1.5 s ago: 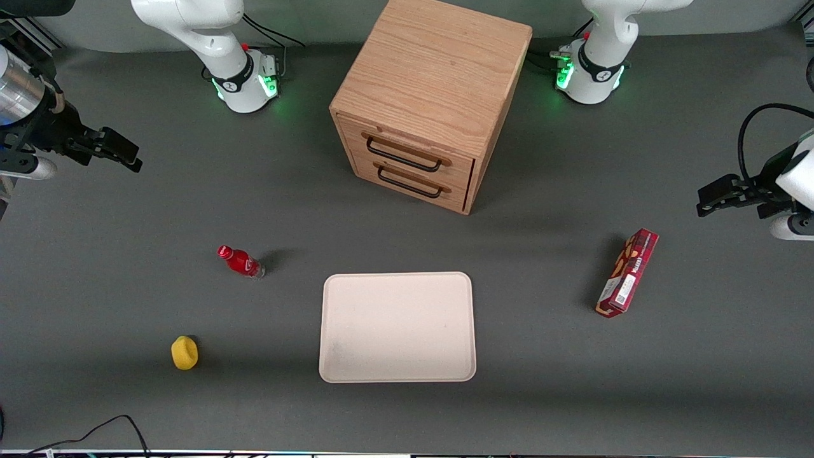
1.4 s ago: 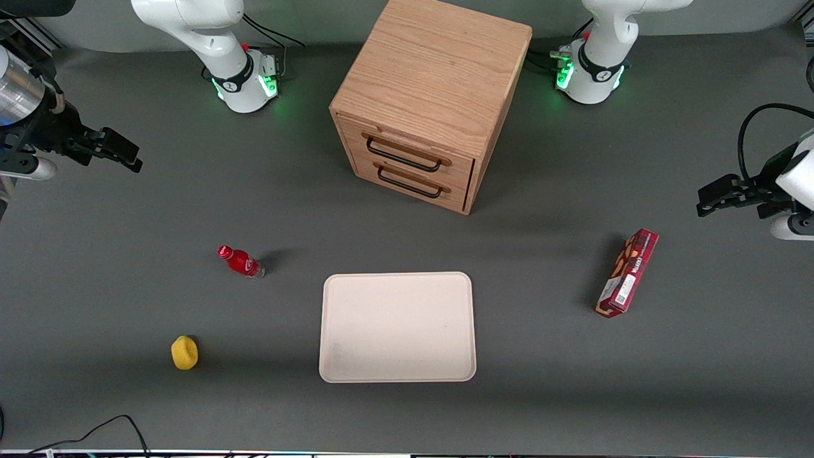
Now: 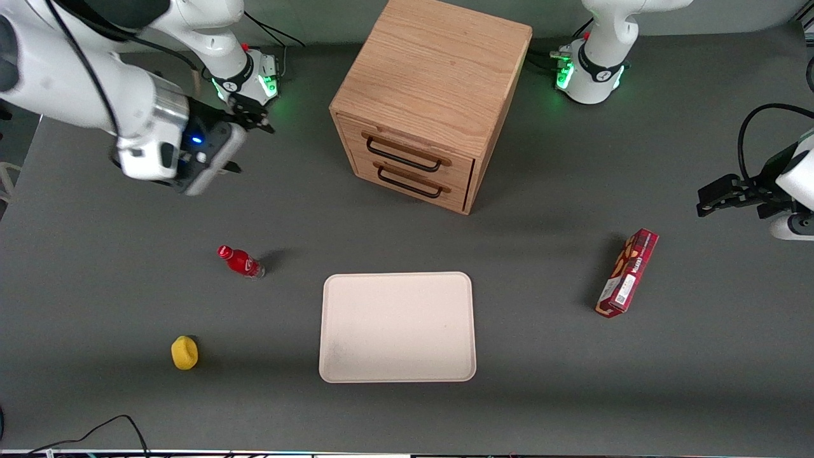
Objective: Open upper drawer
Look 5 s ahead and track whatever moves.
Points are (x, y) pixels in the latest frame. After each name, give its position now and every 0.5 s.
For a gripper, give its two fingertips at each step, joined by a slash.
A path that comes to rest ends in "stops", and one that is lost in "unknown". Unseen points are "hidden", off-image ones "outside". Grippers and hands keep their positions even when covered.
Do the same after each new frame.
wooden upper drawer with black handle: (426, 107) (426, 107) (426, 107) (426, 107) (420, 121) (410, 143) (402, 162) (394, 179) (385, 196) stops
gripper: (243, 168)/(273, 132) (344, 187)/(364, 150) (377, 194)/(394, 158) (392, 191)/(410, 157) (392, 196)/(410, 162) (374, 239)/(394, 207) (354, 257)/(377, 226) (349, 270)/(372, 240) (326, 294)/(353, 263) (242, 262)/(286, 233) (97, 167)/(151, 156)

